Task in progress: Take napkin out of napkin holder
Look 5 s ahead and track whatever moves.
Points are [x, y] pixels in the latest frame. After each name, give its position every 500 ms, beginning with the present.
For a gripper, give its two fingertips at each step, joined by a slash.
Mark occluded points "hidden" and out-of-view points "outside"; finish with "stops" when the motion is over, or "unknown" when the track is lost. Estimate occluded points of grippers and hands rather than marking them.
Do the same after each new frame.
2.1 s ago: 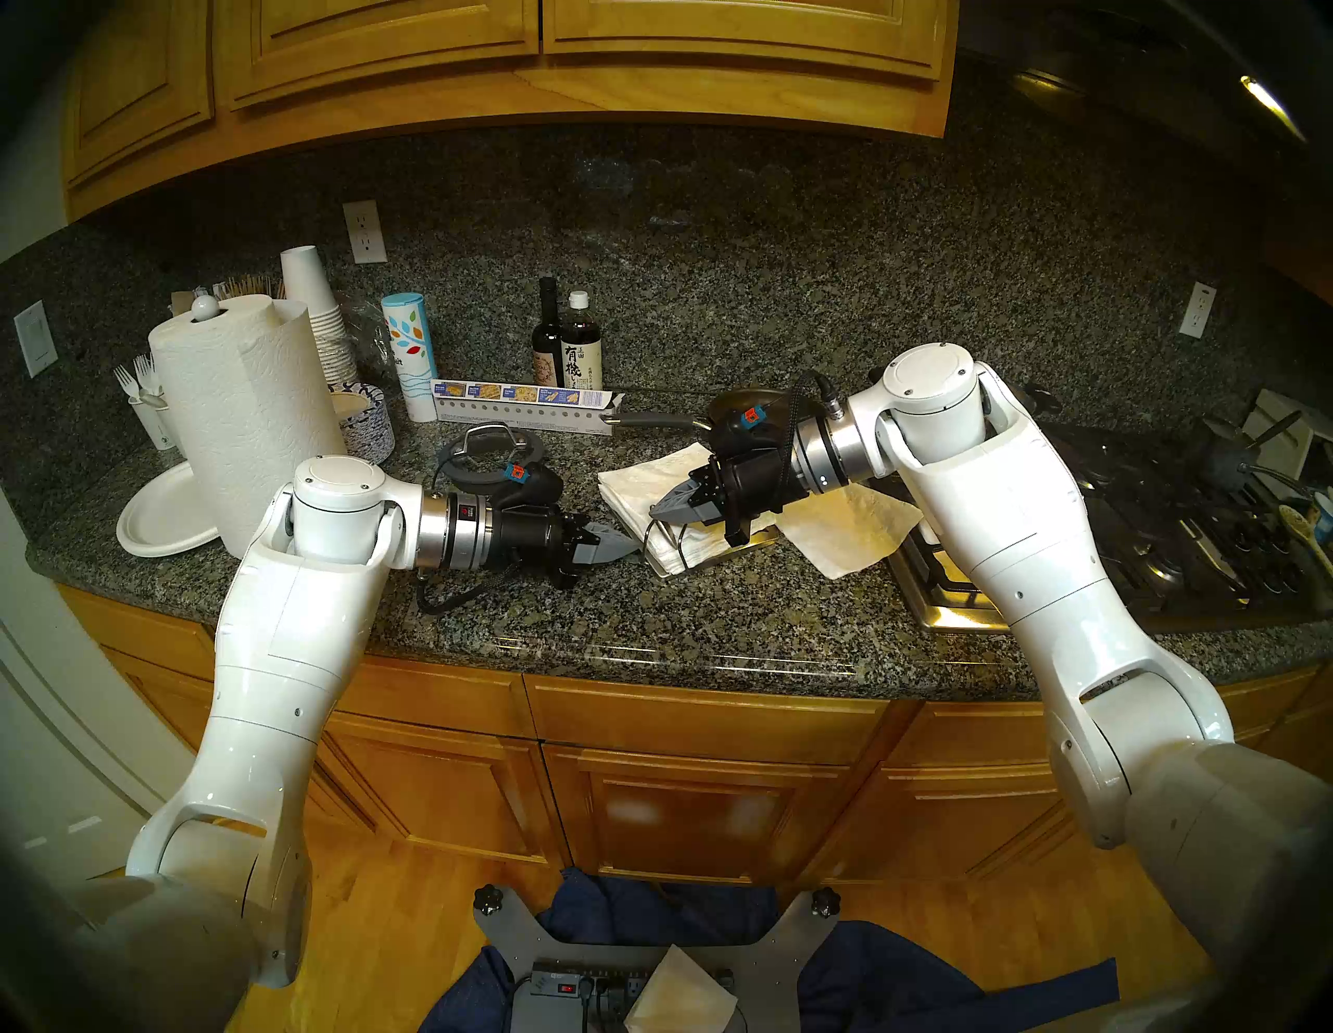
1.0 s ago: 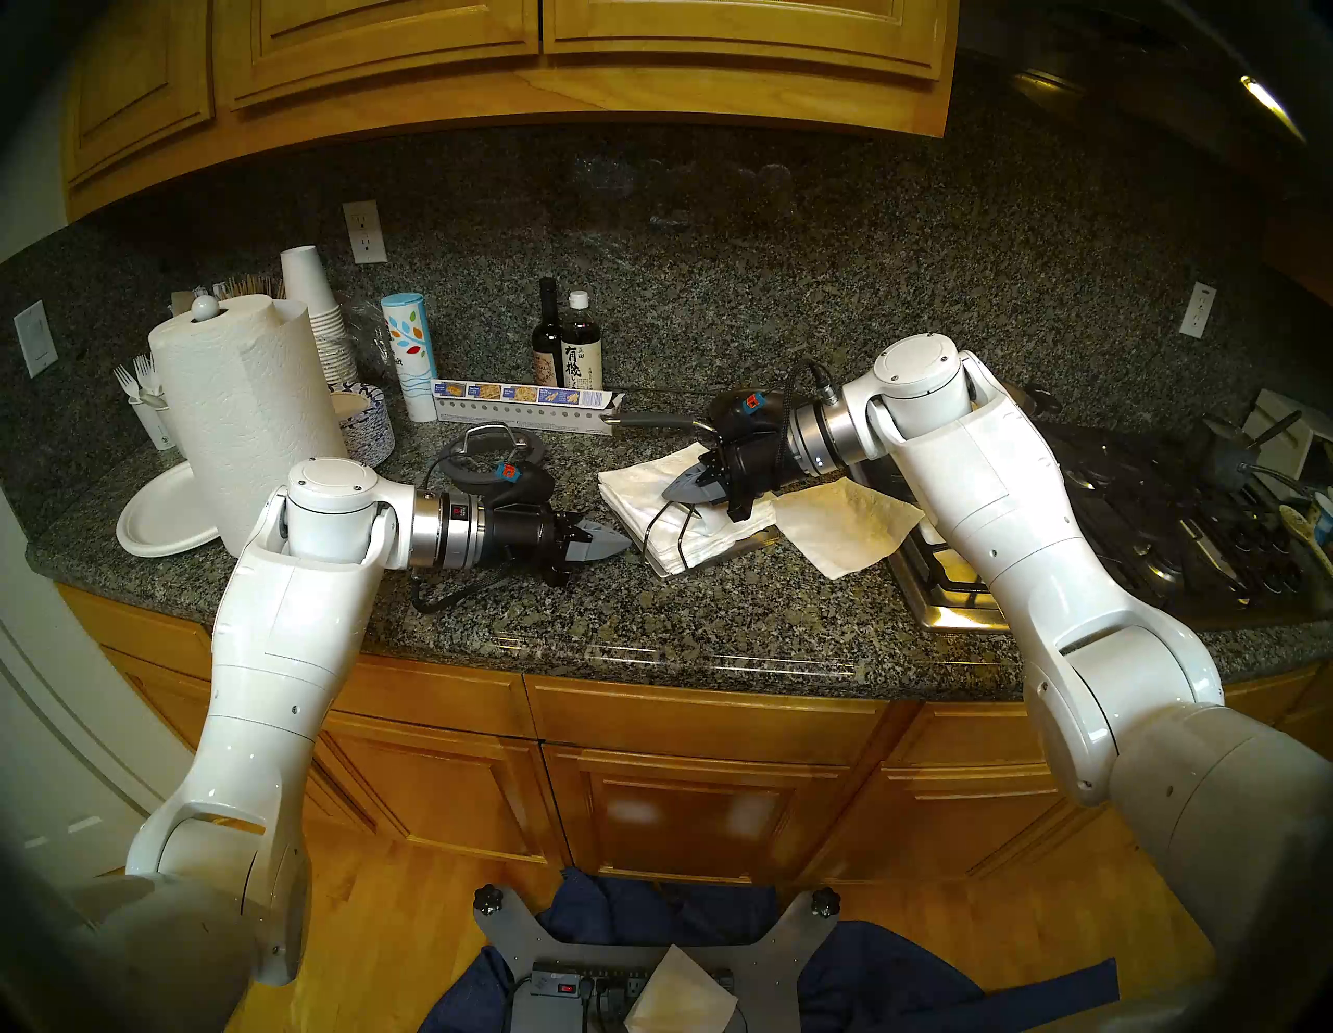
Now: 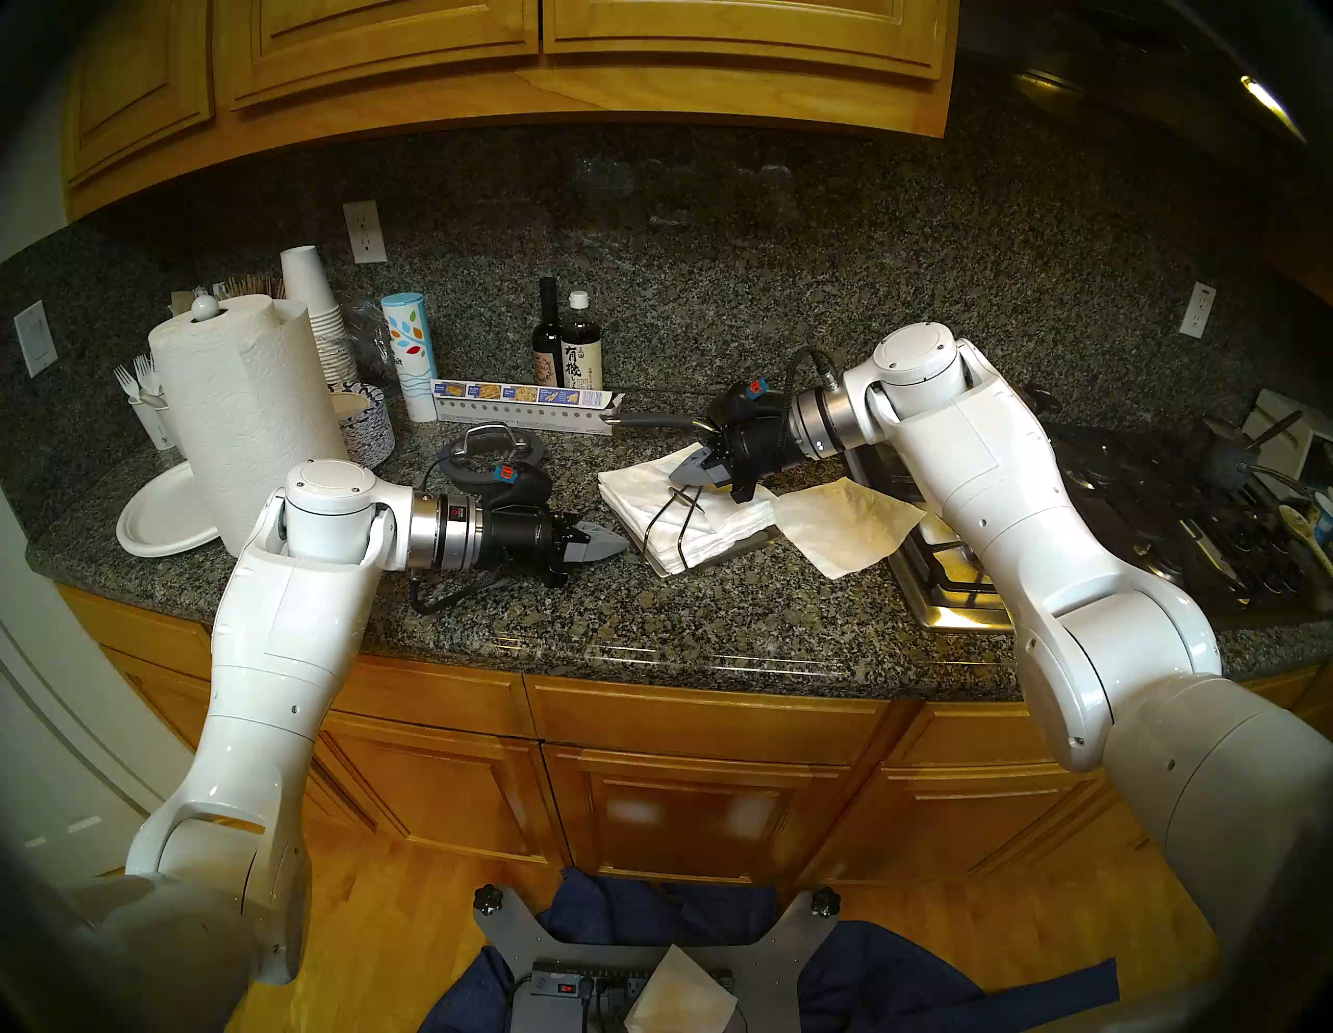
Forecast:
robot's left gripper: [595, 537]/[596, 540] [572, 505]/[574, 507] [553, 471]/[562, 480] [553, 468]/[564, 479] [541, 454]/[573, 484] [540, 448]/[572, 478] [538, 445]/[571, 473] [536, 445]/[569, 473] [528, 444]/[562, 473] stops

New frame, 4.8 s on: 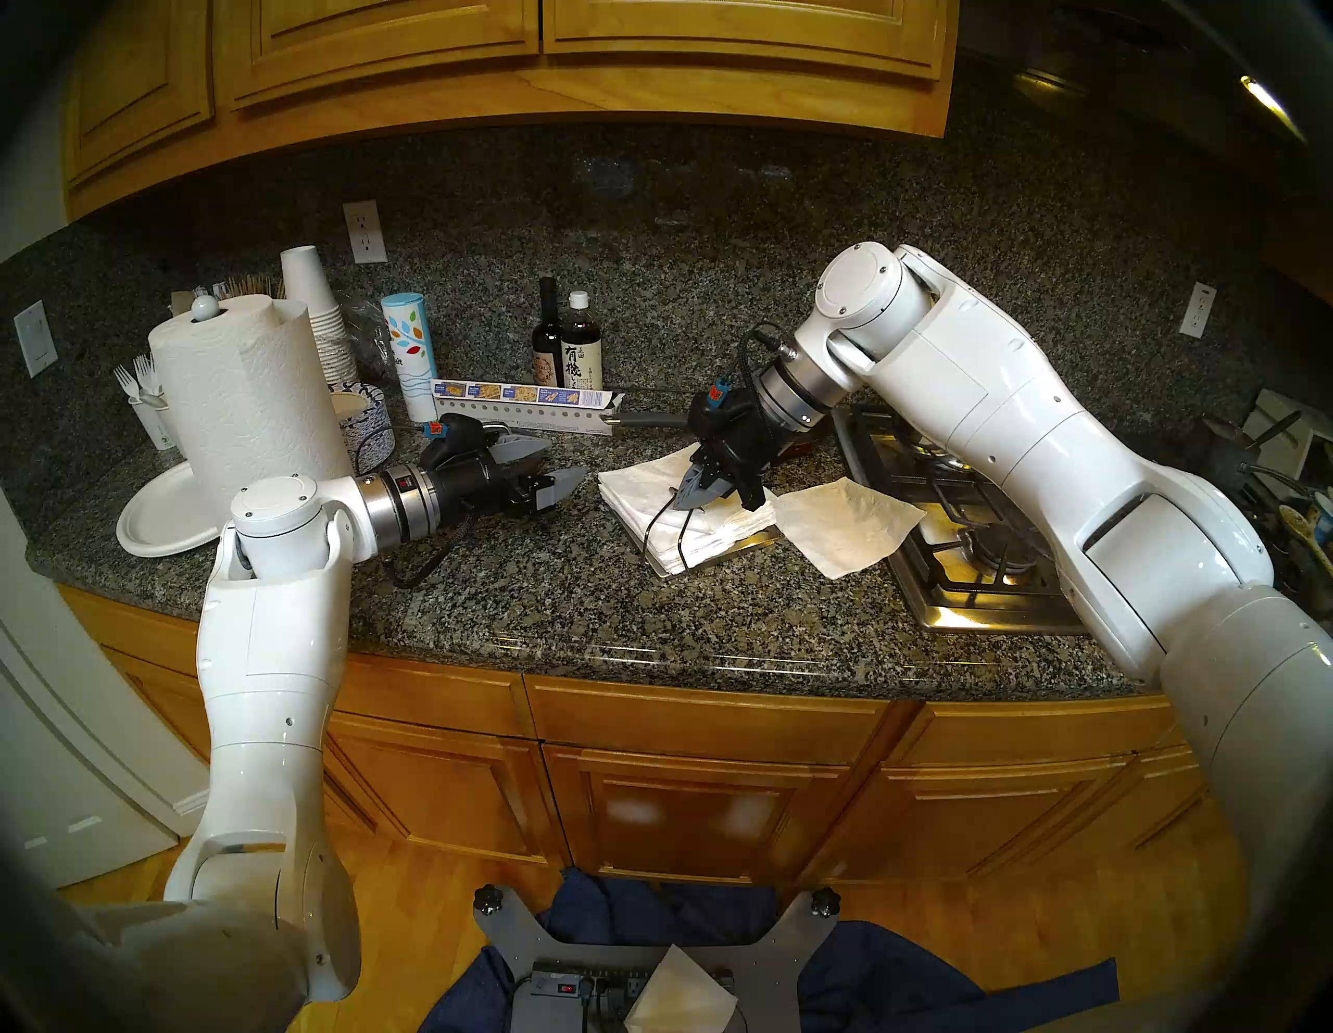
robot's right gripper: [698, 486]/[699, 487] [695, 491]/[696, 492] [694, 491]/[694, 493] [707, 486]/[707, 488] [701, 488]/[701, 490] [708, 482]/[709, 483] [706, 480]/[707, 481] [704, 479]/[705, 480] [702, 475]/[703, 476] [704, 464]/[705, 465] [725, 451]/[726, 452]

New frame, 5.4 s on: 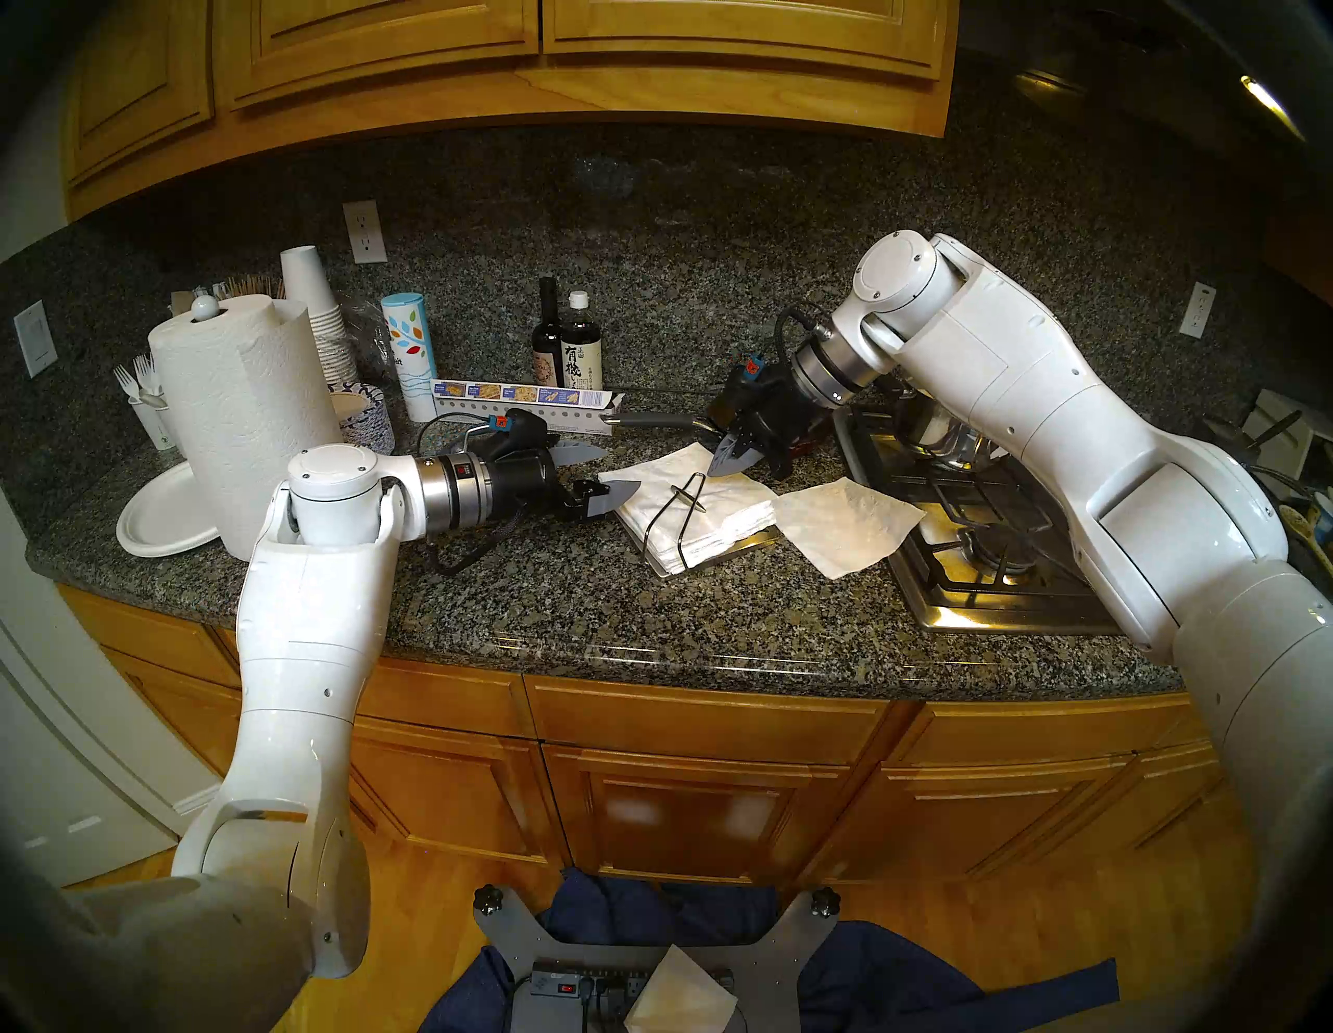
robot's left gripper: [579, 452]/[609, 485] [617, 462]/[628, 474] [622, 451]/[638, 472] [617, 447]/[635, 471] [612, 445]/[632, 471] [609, 445]/[632, 475] stops

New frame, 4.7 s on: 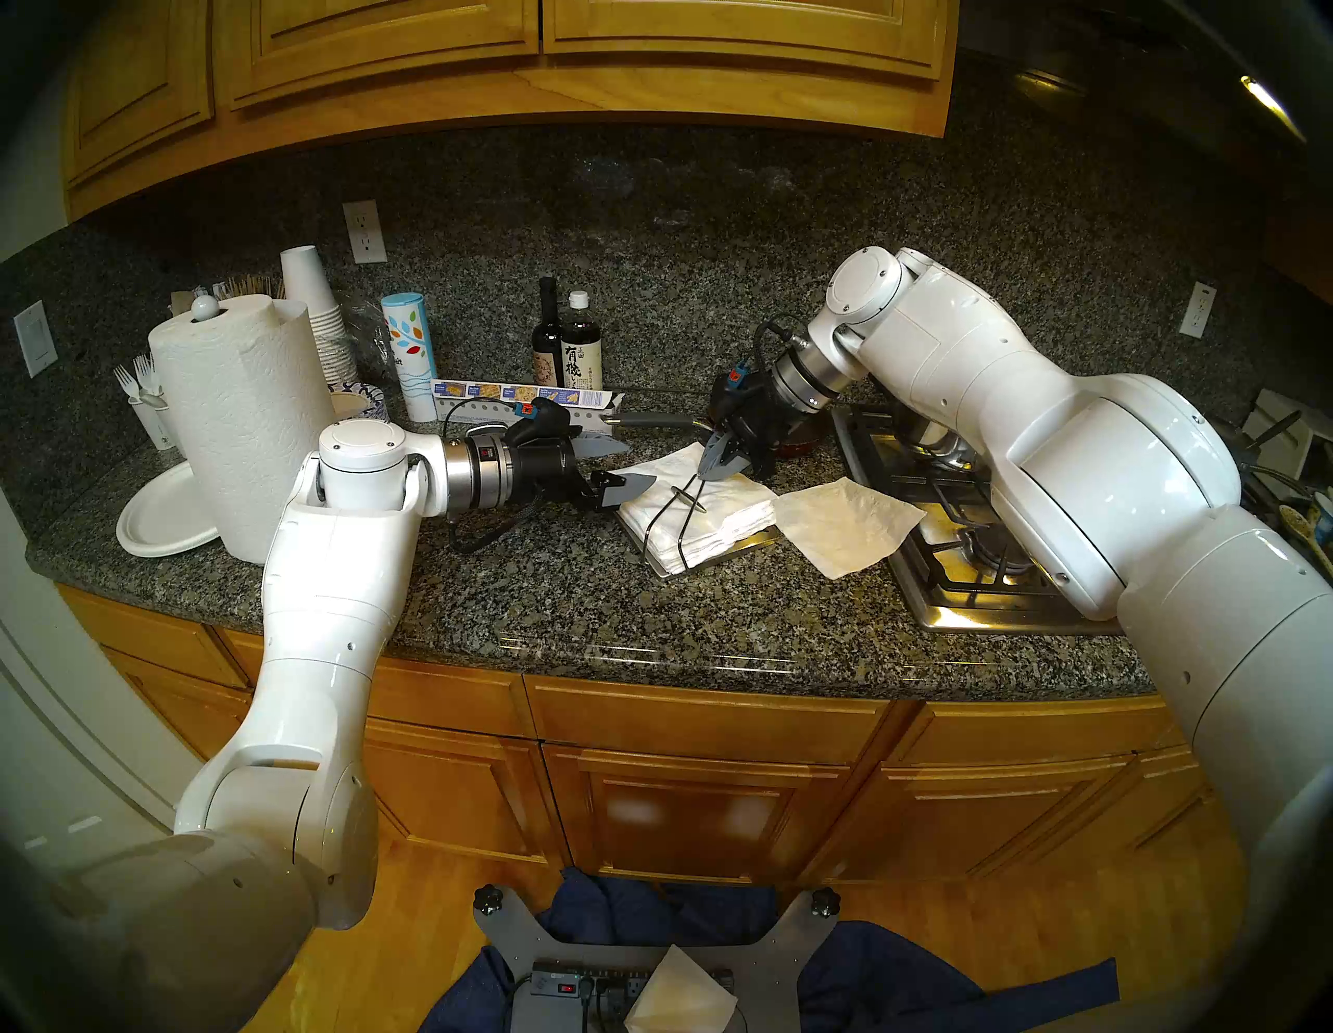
robot's left gripper: [601, 445]/[626, 477] [600, 443]/[626, 476] [598, 443]/[624, 475] [596, 445]/[622, 477] [596, 445]/[623, 479] [596, 446]/[623, 479] [596, 444]/[623, 477] [596, 442]/[623, 475] [596, 444]/[623, 477] [613, 456]/[634, 486] [623, 460]/[630, 469]

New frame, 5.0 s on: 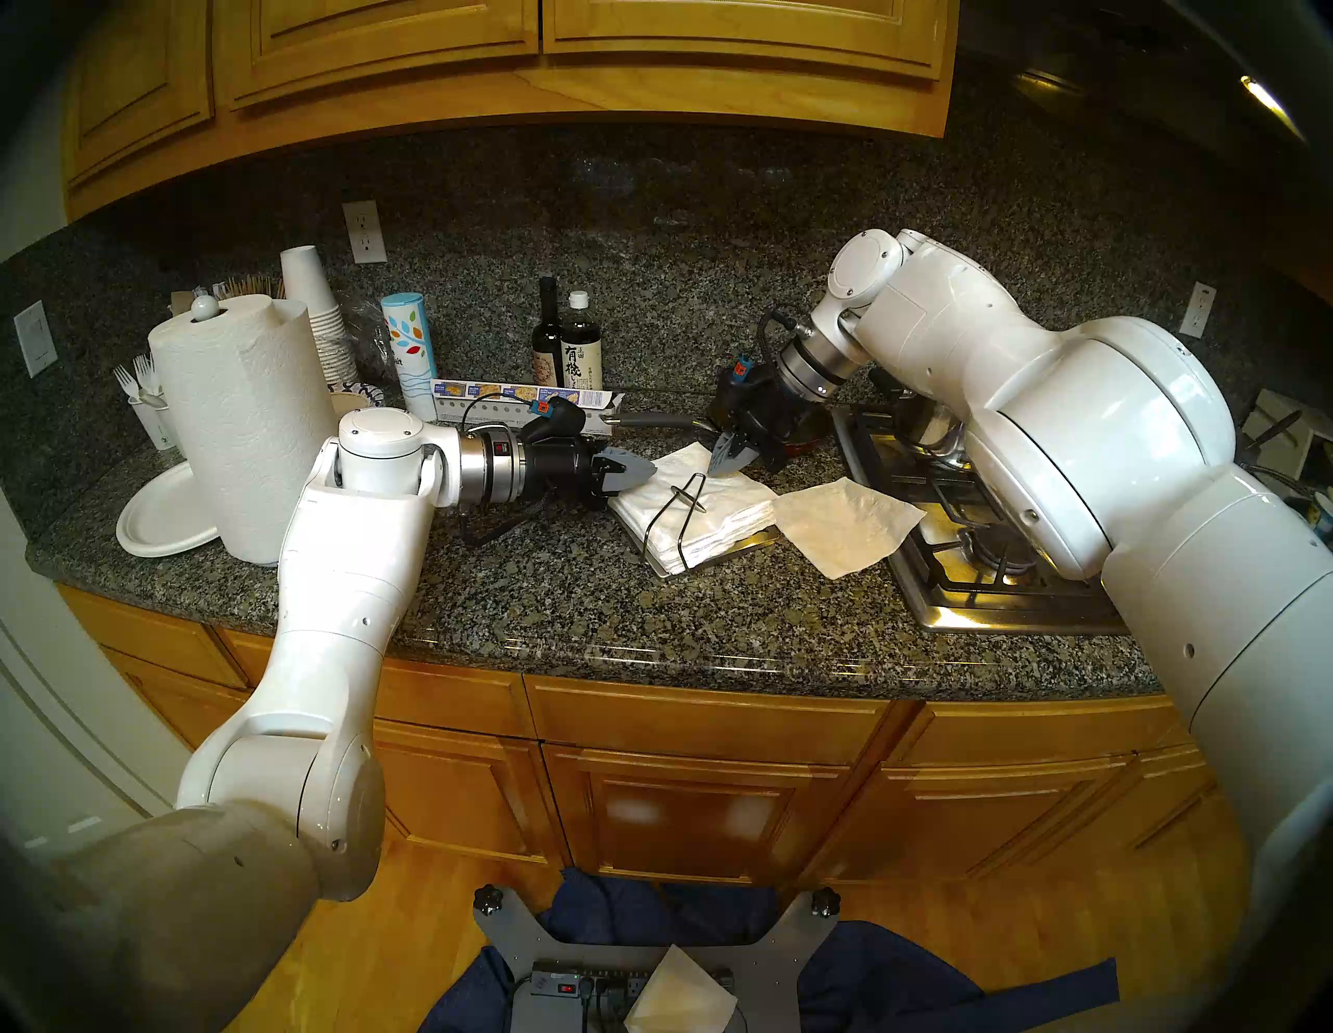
robot's left gripper: [623, 460]/[630, 469] [623, 458]/[627, 463] [624, 465]/[627, 469] [625, 468]/[628, 473] [627, 468]/[630, 473] [619, 479]/[621, 483] [625, 475]/[625, 477] [617, 487]/[617, 488] [623, 492]/[623, 493] stops
robot's right gripper: [728, 451]/[729, 456] [727, 461]/[728, 463] [724, 461]/[724, 463] [717, 460]/[717, 462] [713, 454]/[713, 456] [708, 446]/[708, 448] stops

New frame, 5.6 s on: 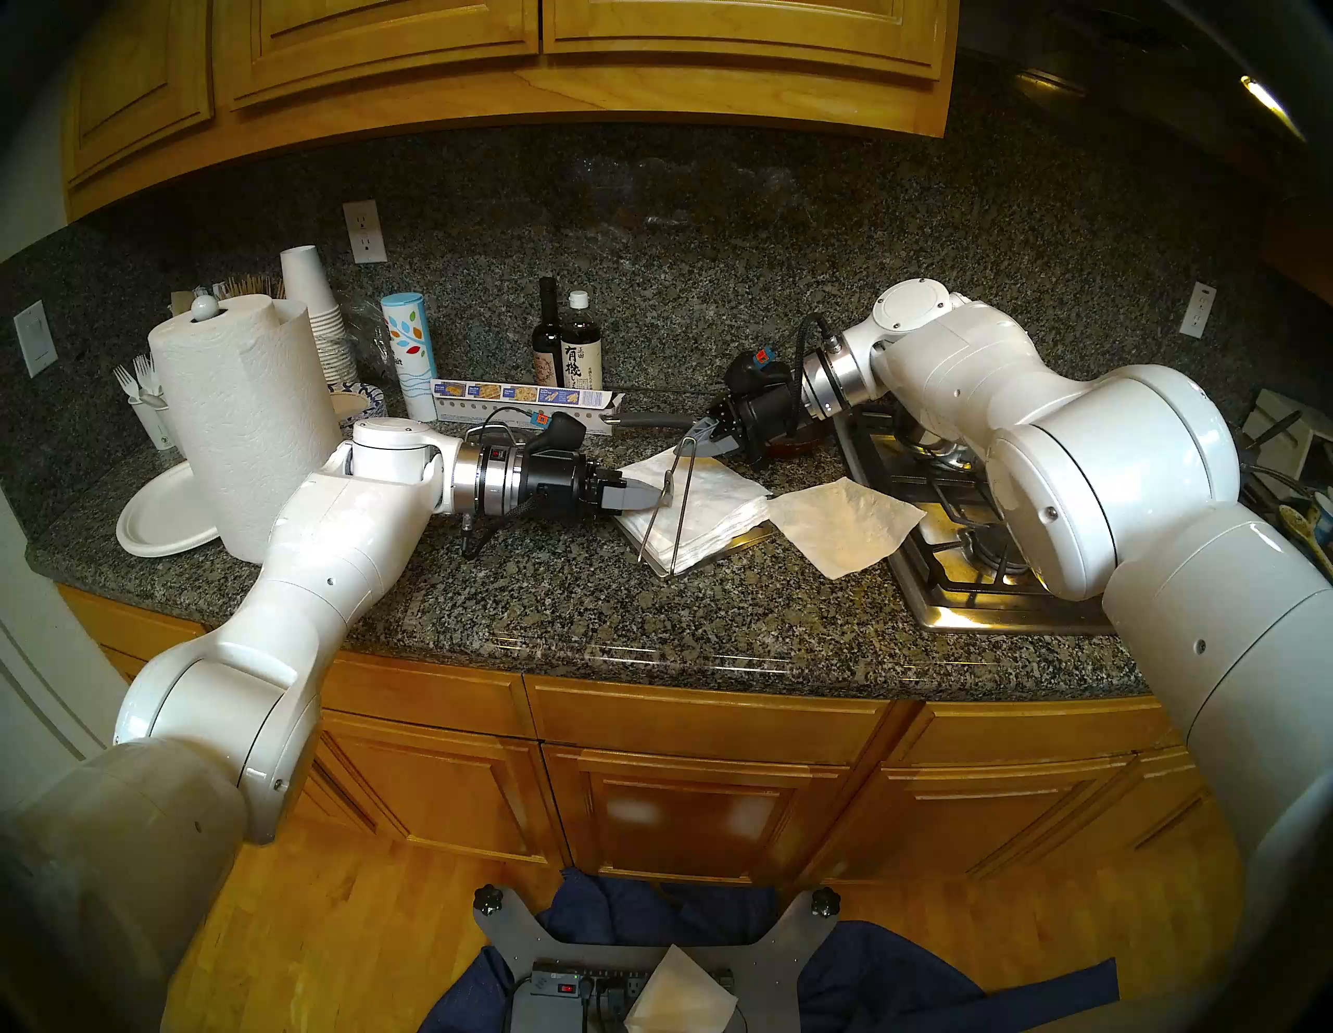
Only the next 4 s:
robot's left gripper: [637, 491]/[638, 492] [644, 487]/[644, 487] [655, 476]/[655, 477] [661, 462]/[661, 462] [666, 448]/[666, 449] stops
robot's right gripper: [703, 437]/[704, 440] [707, 438]/[708, 440] [709, 439]/[710, 441] [713, 439]/[713, 441] [733, 438]/[733, 440] [751, 434]/[751, 436] [757, 428]/[757, 430] [738, 422]/[738, 424] [739, 415]/[740, 418]

